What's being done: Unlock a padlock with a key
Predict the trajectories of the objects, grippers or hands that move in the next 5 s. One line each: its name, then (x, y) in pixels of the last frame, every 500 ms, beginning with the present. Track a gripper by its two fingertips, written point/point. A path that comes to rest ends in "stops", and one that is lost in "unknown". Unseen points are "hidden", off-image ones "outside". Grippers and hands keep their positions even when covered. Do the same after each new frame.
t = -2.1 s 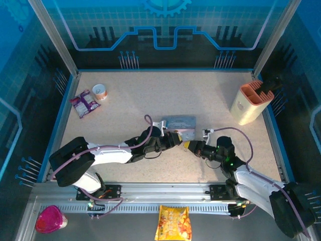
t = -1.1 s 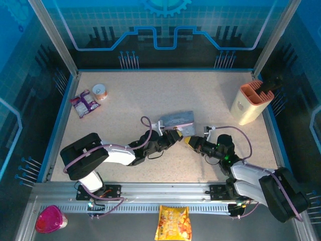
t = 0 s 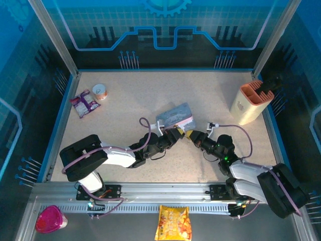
blue cartoon tin box: (176, 120) (176, 124) (175, 126) (171, 129) (165, 133) (165, 134) (165, 135) stops
small black padlock: (182, 132) (180, 134) (179, 135) (174, 138) (167, 143) (167, 143) (167, 144) hidden hidden hidden hidden
small silver key: (185, 134) (183, 137) (182, 137) (177, 142) (170, 149) (170, 150) (170, 150) (169, 151) (168, 151) (167, 152) hidden
robot's left gripper: (182, 131)/(183, 130) (182, 134)/(183, 133) (180, 135)/(181, 134) (176, 138)/(177, 137) (167, 141)/(169, 140) (168, 141)/(169, 141) (168, 141)/(169, 141) (166, 142)/(167, 141) (164, 142)/(166, 142) (164, 143)/(166, 142) (168, 143)/(169, 143)
robot's right gripper: (188, 131)/(188, 131) (187, 134)/(187, 134) (185, 135)/(185, 135) (185, 137)/(190, 138) (178, 153)/(183, 147) (171, 155)/(176, 149) (169, 150)/(172, 147) (169, 149)/(172, 146) (168, 151)/(170, 149) (169, 151)/(169, 150) (172, 150)/(172, 150)

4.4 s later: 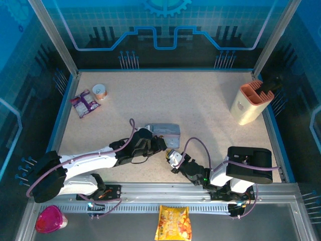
blue cartoon tin box: (163, 136) (164, 136) (164, 136) (165, 135) (165, 135) (165, 135) (167, 133) (169, 131) stops
small silver key: (167, 152) hidden hidden hidden hidden hidden (174, 154) (176, 154) (176, 153) (174, 153) (173, 153)
robot's left gripper: (164, 143)/(166, 142) (167, 143)/(169, 143) (168, 144)/(169, 143) (168, 144)/(169, 144) (168, 145)/(169, 144) (169, 146)/(170, 145) (155, 143)/(163, 140) (145, 137)/(155, 134) (151, 134)/(161, 131) stops
robot's right gripper: (169, 151)/(170, 150) (172, 150)/(172, 150) (172, 150)/(173, 149) (170, 150)/(172, 148) (170, 150)/(171, 150) (170, 153)/(171, 152) (173, 153)/(173, 153) (177, 153)/(177, 153) (176, 152)/(181, 151) (180, 147)/(186, 147) (175, 149)/(181, 149)

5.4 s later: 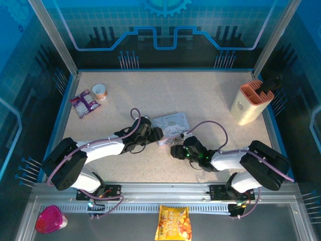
small black padlock: (174, 147) (176, 145) (178, 145) (180, 142) (181, 140) (187, 140) (192, 141) (193, 148) (193, 154) (192, 158) (193, 161)
robot's left gripper: (153, 134)/(161, 132) (153, 135)/(160, 132) (153, 135)/(161, 132) (155, 136)/(162, 133) (155, 136)/(162, 134) (154, 136)/(162, 134) (144, 132)/(155, 129) (126, 132)/(138, 131) (119, 135)/(133, 135) stops
robot's right gripper: (173, 147)/(179, 147) (175, 146)/(177, 146) (177, 146)/(179, 146) (179, 142)/(180, 142) (180, 139)/(181, 140) (185, 137)/(186, 138) (193, 141)/(194, 141) (197, 148)/(198, 148) (194, 155)/(195, 154) (192, 159)/(194, 158) (192, 158)/(199, 158)

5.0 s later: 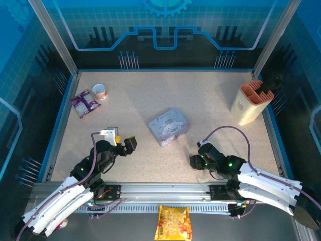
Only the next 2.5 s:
robot's left gripper: (119, 135)/(133, 135) (111, 131)/(129, 130) (100, 120)/(120, 118) (100, 115)/(118, 115) (100, 110)/(117, 109) (100, 111)/(118, 109)
robot's right gripper: (192, 158)/(199, 158) (195, 145)/(206, 143) (211, 127)/(229, 125) (214, 123)/(233, 123) (210, 114)/(228, 113) (211, 111)/(229, 111)

